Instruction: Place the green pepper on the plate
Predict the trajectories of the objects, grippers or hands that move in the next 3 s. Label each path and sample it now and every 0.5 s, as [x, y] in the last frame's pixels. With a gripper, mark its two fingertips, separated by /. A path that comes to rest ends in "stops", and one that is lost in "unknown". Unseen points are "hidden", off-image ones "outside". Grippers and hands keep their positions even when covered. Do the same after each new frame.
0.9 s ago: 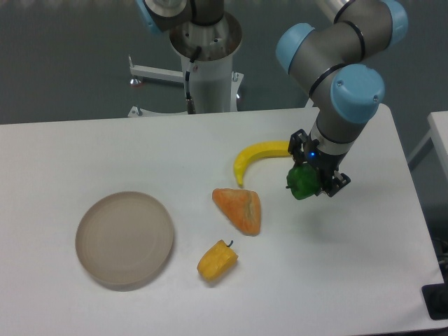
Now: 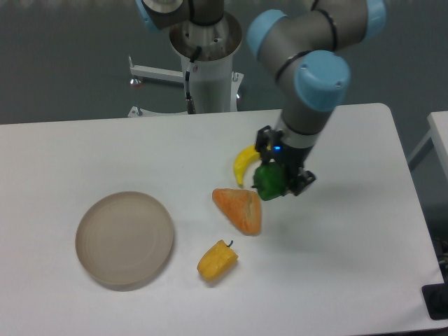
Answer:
green pepper: [271, 181] [213, 199] [155, 216] [125, 226] stops
gripper: [279, 188]/[266, 173] [201, 199]/[189, 184] [132, 224]/[121, 210] [131, 239]/[110, 210] [139, 234]/[117, 205] [237, 208]/[204, 185] [304, 192]/[274, 166]

